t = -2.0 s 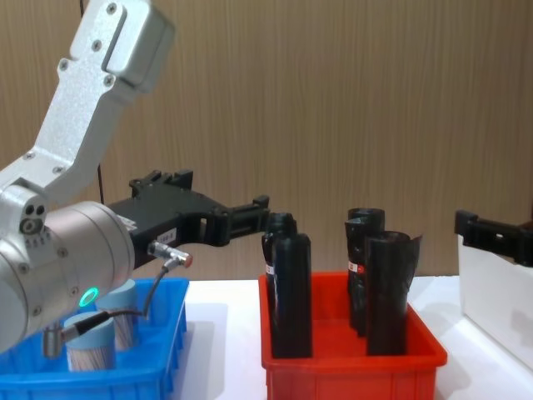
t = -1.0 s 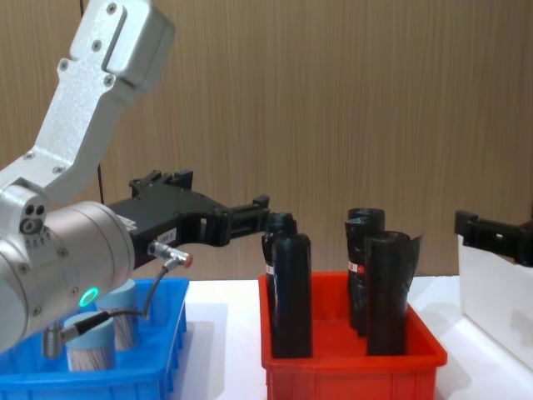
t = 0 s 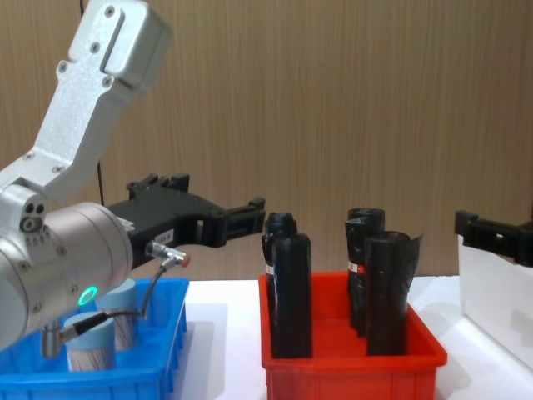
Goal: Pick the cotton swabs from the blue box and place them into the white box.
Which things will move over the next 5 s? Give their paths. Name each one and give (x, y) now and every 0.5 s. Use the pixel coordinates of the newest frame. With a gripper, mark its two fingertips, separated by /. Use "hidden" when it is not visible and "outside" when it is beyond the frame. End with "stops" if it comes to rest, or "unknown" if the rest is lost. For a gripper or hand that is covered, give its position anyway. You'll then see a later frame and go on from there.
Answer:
clear swab jar with blue lid: (90, 344) (90, 344) (90, 344) (90, 344) (90, 344) (90, 344) (90, 344) (91, 343) (91, 342) (99, 315) (146, 258)
left gripper: (261, 214)/(184, 183) (221, 239)/(146, 215) (181, 263)/(108, 247) (153, 282)/(81, 272) (143, 293)/(72, 286) (132, 303)/(63, 300) (129, 314)/(61, 314) (124, 316)/(68, 315) (119, 318)/(75, 316) (125, 286)/(86, 283) (170, 227)/(135, 224)

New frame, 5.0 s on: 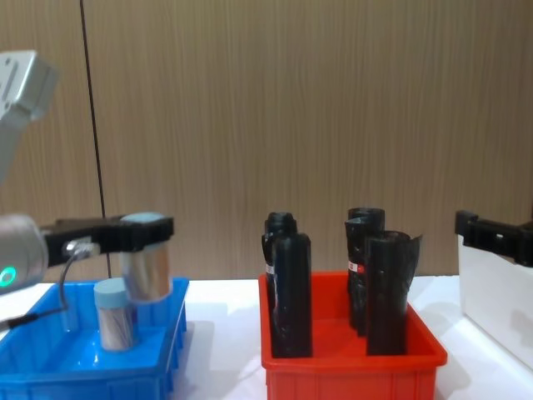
clear swab jar with blue lid: (146, 258) (208, 220) (274, 203) (311, 197) (321, 194) (331, 191) (332, 191) (333, 190) (333, 196) (333, 210) (333, 221)
left gripper: (170, 227)/(135, 224) (232, 188)/(202, 186) (298, 165)/(271, 163) (337, 154)/(311, 152) (347, 151)/(322, 149) (358, 148)/(333, 147) (359, 147)/(334, 146) (359, 146)/(334, 146) (361, 146)/(331, 145) (363, 146)/(322, 144) (366, 146)/(315, 143)
right gripper: (459, 223)/(531, 215) (459, 223)/(531, 215) (459, 223)/(531, 215) (448, 225)/(520, 216) (420, 230)/(489, 218) (391, 235)/(457, 220) (362, 226)/(422, 215) (332, 218)/(387, 209) (314, 211)/(362, 205) (311, 208)/(351, 203) (308, 205)/(343, 202)

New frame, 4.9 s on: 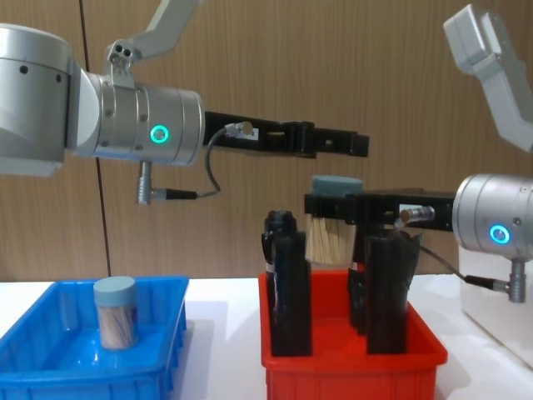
clear swab jar with blue lid: (333, 221) (335, 220) (387, 217) (452, 213) (517, 210) hidden hidden hidden hidden hidden hidden
right gripper: (308, 205)/(342, 202) (310, 204)/(344, 201) (363, 201)/(394, 198) (430, 198)/(457, 195) (497, 195)/(520, 192) outside outside outside outside outside outside

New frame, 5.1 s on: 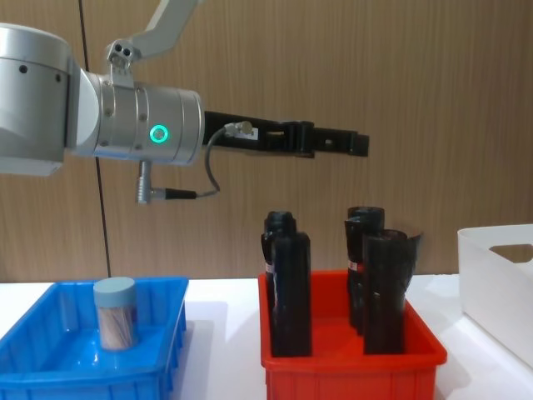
left gripper: (366, 146)/(315, 143) (353, 164)/(301, 154) (322, 195)/(263, 180) (297, 209)/(232, 184) (281, 214)/(211, 184) (275, 213)/(202, 183) (269, 213)/(193, 182) (265, 212)/(187, 181) stops
right gripper: outside outside (527, 213)/(531, 208) (482, 221)/(531, 213) (460, 224)/(531, 216) (459, 225)/(531, 216) (458, 226)/(531, 217) (455, 231)/(526, 220) (448, 243)/(512, 230) (431, 250)/(486, 237) (406, 261)/(455, 245)

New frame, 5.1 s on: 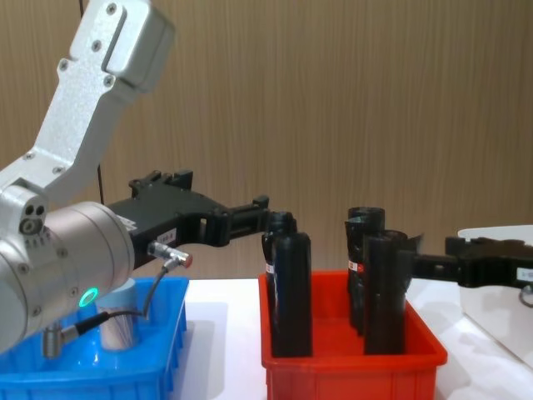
black garbage bag roll: (386, 292) (386, 292) (386, 292) (385, 292) (383, 292) (401, 255) (425, 210) (449, 165) (500, 166) (531, 166) hidden
right gripper: (401, 263)/(449, 247) (387, 265)/(434, 249) (375, 262)/(420, 247) (364, 260)/(404, 247) (353, 259)/(389, 249) (371, 220)/(405, 212) (395, 172)/(430, 165) (420, 123)/(455, 118) (477, 124)/(504, 120) (517, 137)/(531, 133) (527, 171)/(531, 166)

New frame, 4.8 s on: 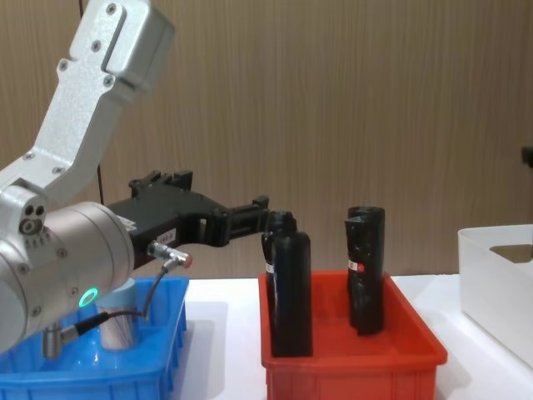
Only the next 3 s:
right gripper: (525, 156)/(531, 152) (530, 193)/(531, 188) (525, 207)/(531, 201) (522, 212)/(531, 206) (523, 201)/(531, 194) (525, 188)/(531, 181) (526, 183)/(531, 177)

